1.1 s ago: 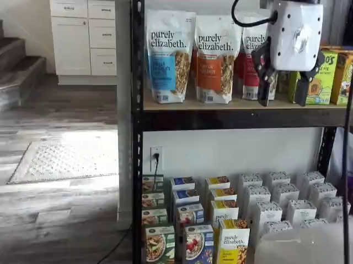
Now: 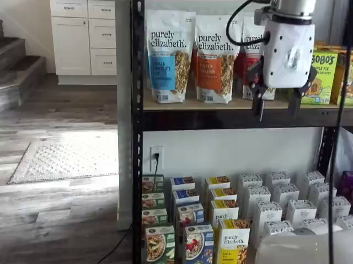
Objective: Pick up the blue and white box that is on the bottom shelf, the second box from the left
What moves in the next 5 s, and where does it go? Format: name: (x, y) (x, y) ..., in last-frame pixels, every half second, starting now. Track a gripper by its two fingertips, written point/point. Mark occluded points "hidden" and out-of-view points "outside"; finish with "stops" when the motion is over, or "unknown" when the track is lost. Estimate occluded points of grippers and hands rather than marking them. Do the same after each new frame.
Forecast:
white gripper with black fingers: (258, 120)/(293, 119) (245, 141)/(279, 139) (235, 161)/(268, 159) (227, 180)/(258, 178) (221, 196)/(250, 194) (215, 205)/(244, 202) (209, 210)/(237, 208) (208, 213)/(235, 211) (210, 216)/(237, 214) (208, 221)/(234, 218) (204, 227)/(228, 224)

